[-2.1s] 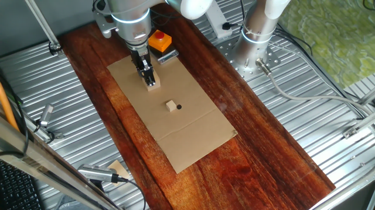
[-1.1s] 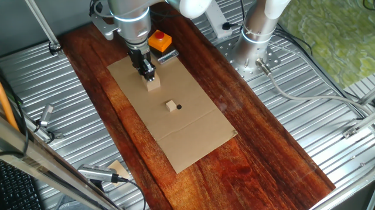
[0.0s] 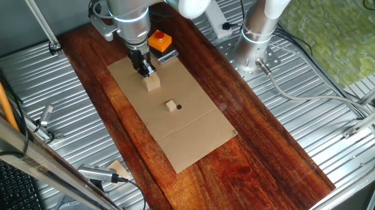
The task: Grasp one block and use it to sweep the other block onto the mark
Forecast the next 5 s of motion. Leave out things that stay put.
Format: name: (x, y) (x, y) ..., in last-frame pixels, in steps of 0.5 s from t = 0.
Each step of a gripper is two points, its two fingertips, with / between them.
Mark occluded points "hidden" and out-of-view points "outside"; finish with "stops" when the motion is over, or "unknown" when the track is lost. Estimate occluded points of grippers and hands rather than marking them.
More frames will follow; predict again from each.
robot gripper: (149, 77)/(147, 76) (147, 73)/(145, 72) (145, 70)/(143, 69) (143, 66)/(141, 64) (140, 59)/(138, 58) stops

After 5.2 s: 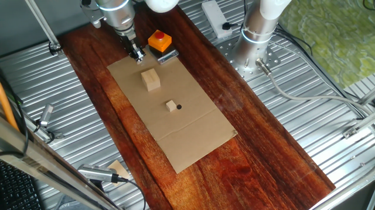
robot gripper: (141, 61)/(139, 59) (141, 65)/(140, 63) (142, 68)/(140, 67) stops

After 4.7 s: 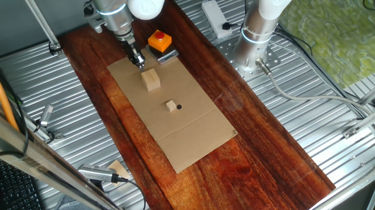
large wooden block: (151, 80) (151, 80) (151, 81) (155, 85) (159, 88) (162, 90) stops
robot gripper: (142, 68)/(140, 67) (142, 68)/(141, 67) (145, 73)/(143, 72) (148, 78)/(146, 76) (152, 83)/(150, 82) (155, 86)/(153, 85) stops

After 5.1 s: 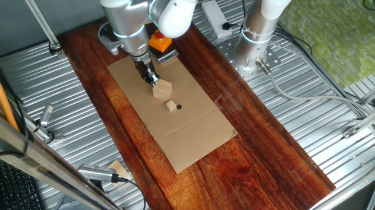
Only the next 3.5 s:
large wooden block: (162, 90) (165, 91) (168, 93) (170, 94) stops
robot gripper: (155, 85)/(154, 83) (159, 86)/(157, 85) (162, 87)/(160, 86) (165, 88)/(163, 87) (166, 90)/(164, 89) (163, 93)/(161, 92) (162, 96)/(160, 94) (161, 99)/(159, 97)

